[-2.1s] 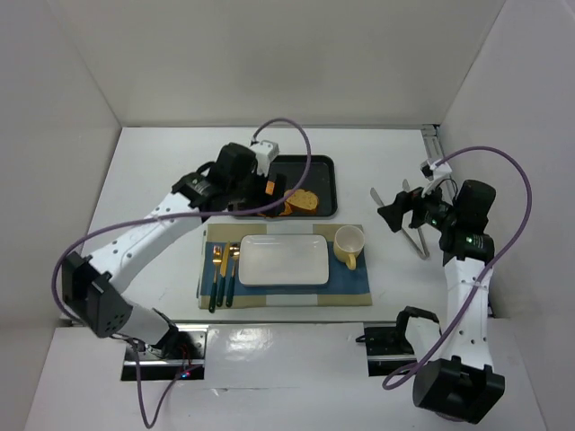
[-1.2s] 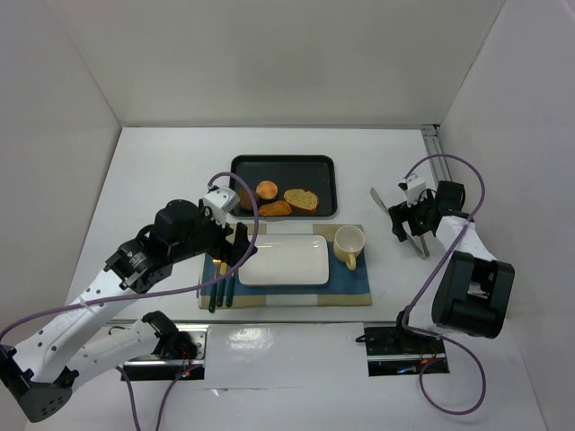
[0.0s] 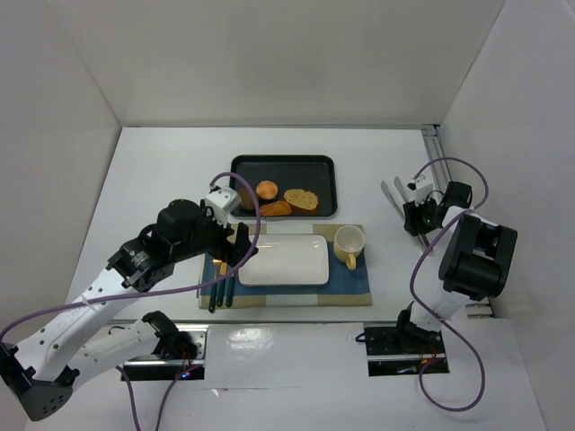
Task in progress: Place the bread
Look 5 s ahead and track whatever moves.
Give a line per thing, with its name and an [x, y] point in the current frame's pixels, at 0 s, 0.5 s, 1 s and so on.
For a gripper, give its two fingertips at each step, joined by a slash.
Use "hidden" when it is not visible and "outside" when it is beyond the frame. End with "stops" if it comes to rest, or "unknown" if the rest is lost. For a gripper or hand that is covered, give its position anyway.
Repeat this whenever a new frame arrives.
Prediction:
metal tongs: [409, 216] [415, 199] [389, 178] [342, 180] [315, 198] [310, 208] [307, 210] [307, 210] [306, 210] [307, 208] [310, 208]
robot's left gripper: [234, 231]/[257, 249] [232, 230]/[257, 247] [229, 230]/[254, 245] [226, 228]/[252, 242] stops
robot's right gripper: [406, 227]/[418, 222] [416, 221]/[419, 219] [408, 184]/[419, 175] [342, 193]/[350, 181] [317, 208]/[325, 194] [313, 219]/[319, 205] [311, 224]/[317, 210] [311, 223]/[316, 209] [311, 220]/[316, 205] [312, 218]/[317, 204] [313, 211]/[315, 204]

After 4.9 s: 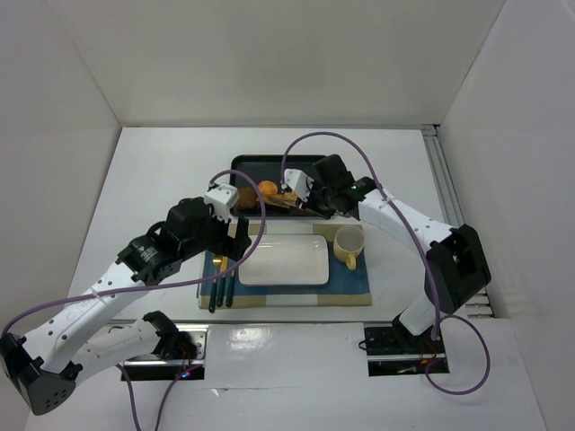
metal tongs: [309, 207] [315, 215] [324, 243] [327, 252] [322, 231] [311, 202] [302, 193] [305, 194] [319, 217] [316, 260] [323, 239]
oval bread slice: [278, 201] [270, 209] [279, 244] [283, 252] [288, 244] [286, 252] stops
small round bun: [267, 189] [267, 189] [267, 189] [267, 189] [267, 189] [267, 189] [267, 189] [267, 189] [270, 212] [270, 272] [270, 265]
robot's right gripper: [313, 211]/[315, 205] [316, 212]/[318, 205] [334, 255]/[335, 248] [333, 263]/[336, 245] [326, 235]/[331, 218] [313, 207]/[319, 192] [306, 202]/[311, 188] [309, 198]/[312, 192] [321, 234]/[323, 226] [322, 270]/[324, 252] [324, 247]/[328, 228]

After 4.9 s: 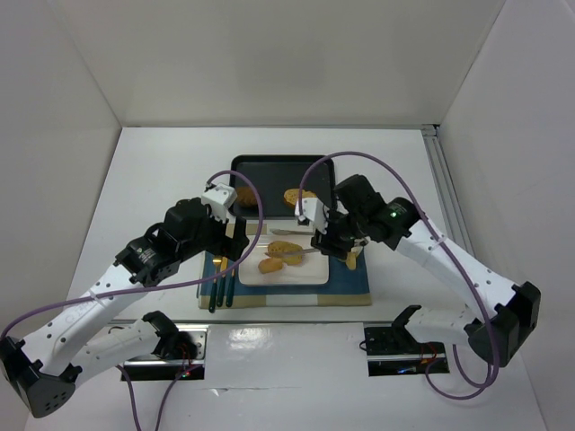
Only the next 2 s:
metal tongs: [317, 242] [370, 210] [411, 210] [406, 218] [403, 222]
robot's right gripper: [323, 252]/[325, 234] [364, 219]/[374, 205] [405, 222]/[420, 216] [400, 229]/[422, 222] [405, 221]/[432, 211]

